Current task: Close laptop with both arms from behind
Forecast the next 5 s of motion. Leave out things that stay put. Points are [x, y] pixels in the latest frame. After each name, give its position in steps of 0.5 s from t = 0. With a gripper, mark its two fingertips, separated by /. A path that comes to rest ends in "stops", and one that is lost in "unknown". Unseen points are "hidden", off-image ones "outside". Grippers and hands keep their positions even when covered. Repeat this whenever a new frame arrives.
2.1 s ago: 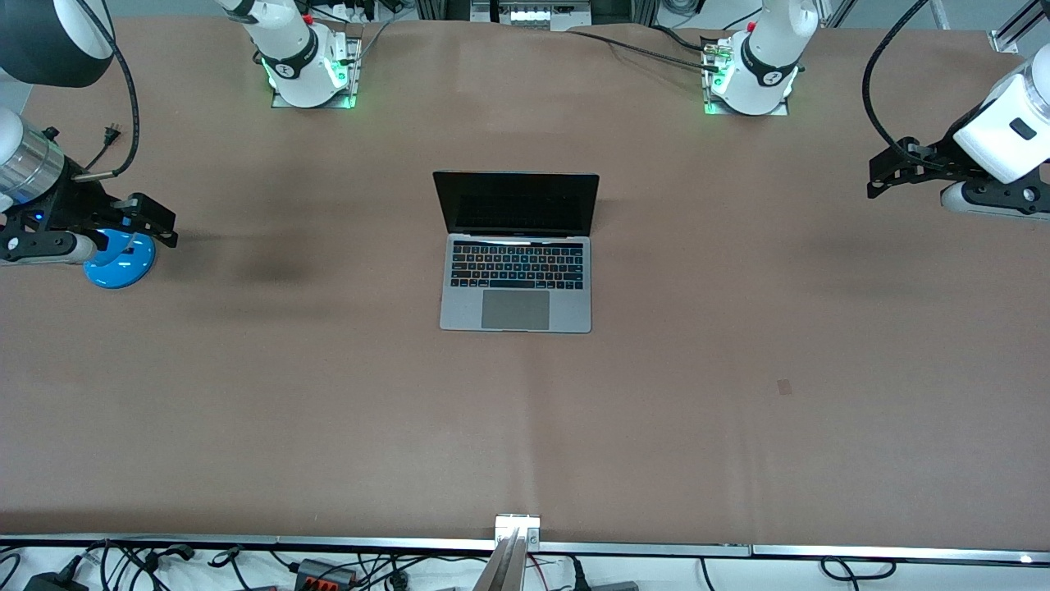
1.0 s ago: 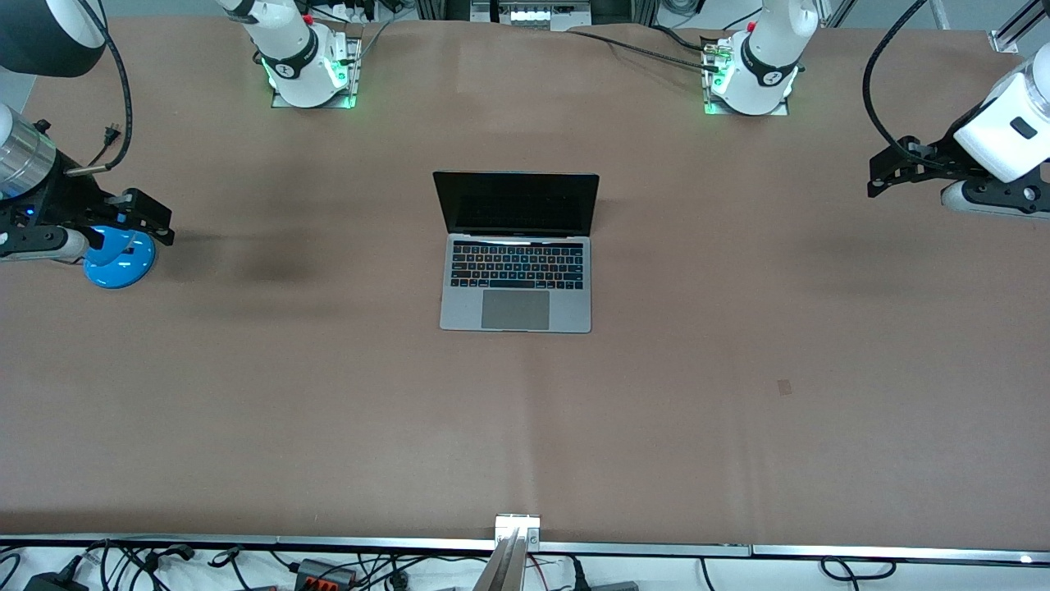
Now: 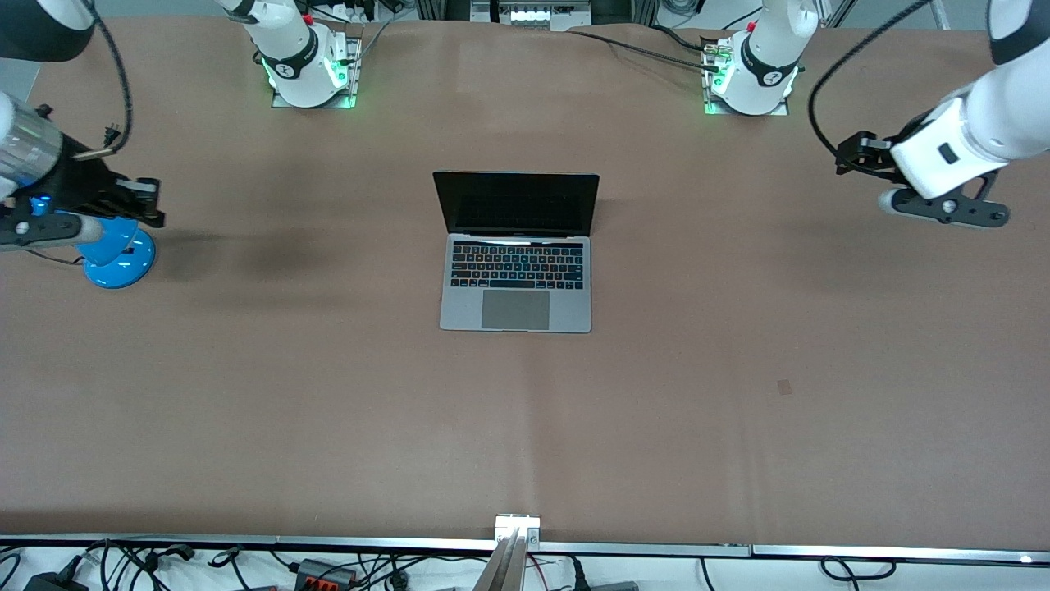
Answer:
silver laptop: [517, 253] [517, 253] [517, 253] [517, 253] [517, 253] [517, 254] [517, 254] [517, 258] [517, 268] [517, 277] [517, 282]
robot's left gripper: [841, 168]/[895, 177] [800, 159]/[806, 160] [693, 141]/[693, 141] [645, 108]/[646, 108] [605, 101]/[605, 101] [572, 119]/[573, 119] [563, 153]/[563, 153] [571, 189]/[571, 189] [571, 207]/[571, 207] [573, 232]/[574, 232] [577, 259]/[577, 259]
robot's right gripper: [159, 222]/[162, 222] [245, 212]/[245, 211] [341, 205]/[341, 205] [394, 180]/[394, 180] [399, 156]/[399, 156] [425, 135]/[425, 135] [445, 160]/[445, 160] [457, 179]/[458, 179] [465, 193]/[465, 193] [468, 216]/[468, 216] [465, 237]/[466, 237]

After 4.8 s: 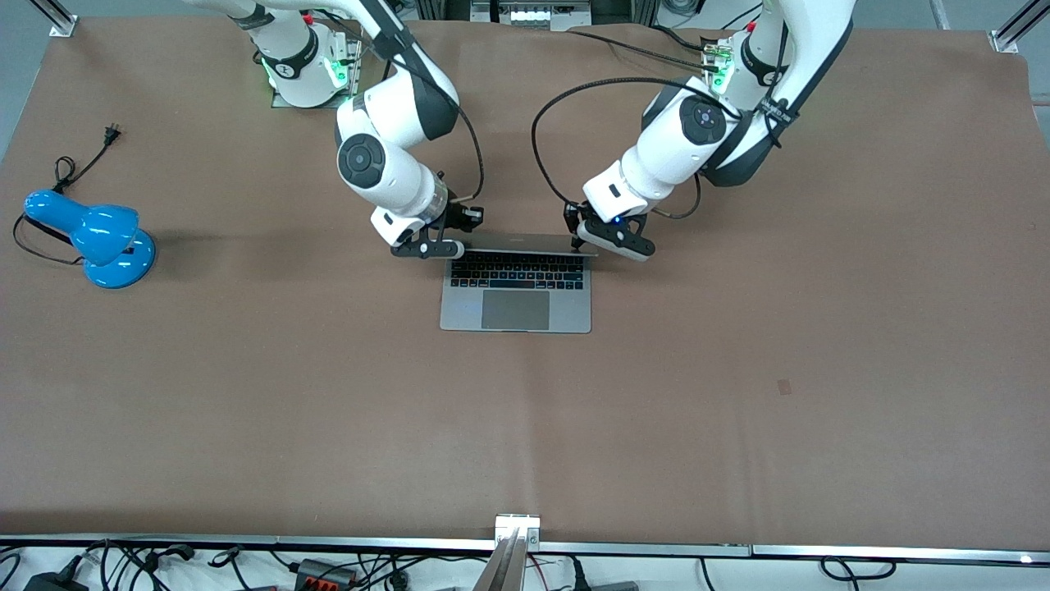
robot's left gripper: [573, 244]/[573, 244] [577, 272]/[578, 273] [577, 289]/[577, 289] [574, 299]/[575, 299] [567, 303]/[568, 303] [569, 308]/[570, 308] [587, 301]/[588, 301] [657, 293]/[657, 293] [738, 257]/[740, 257] [762, 211]/[804, 223] [835, 176]/[899, 198]
robot's right gripper: [468, 228]/[468, 228] [468, 245]/[468, 245] [471, 259]/[472, 259] [474, 272]/[475, 272] [476, 274]/[476, 274] [476, 274]/[476, 274] [474, 282]/[474, 282] [444, 282]/[445, 282] [389, 272]/[389, 272] [300, 251]/[300, 251] [244, 230]/[245, 230]

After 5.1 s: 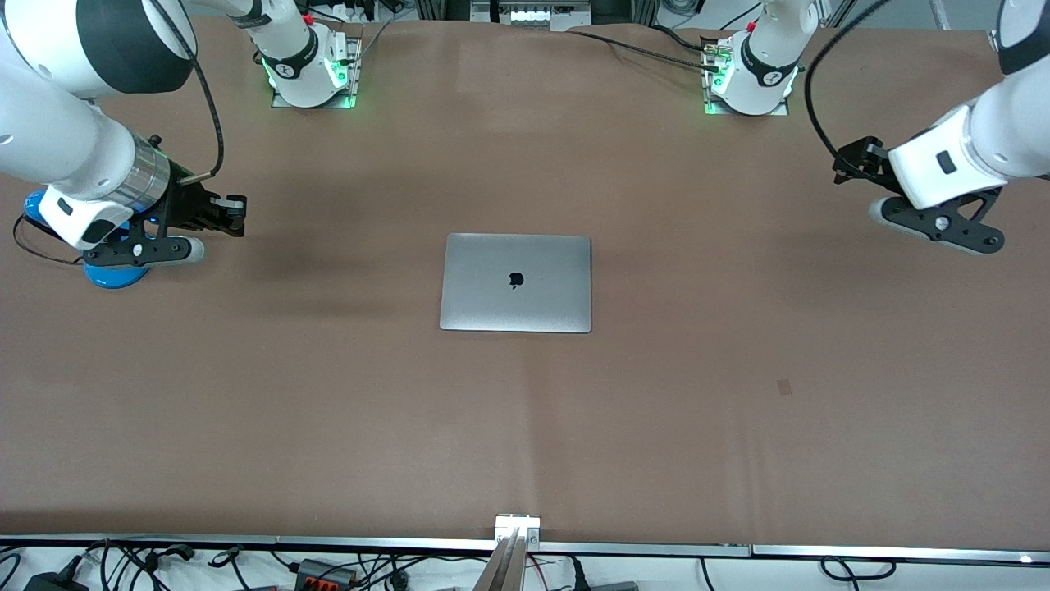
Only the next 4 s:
robot's left gripper: [839, 178]/[903, 199] [870, 197]/[929, 203] [850, 184]/[914, 189] [850, 181]/[913, 185] [849, 192]/[913, 197] stops
robot's right gripper: [239, 231]/[239, 231] [209, 238]/[209, 238] [177, 241]/[178, 241] [166, 240]/[166, 240] [144, 241]/[177, 235] [117, 250]/[181, 239] [118, 229]/[182, 226] stops

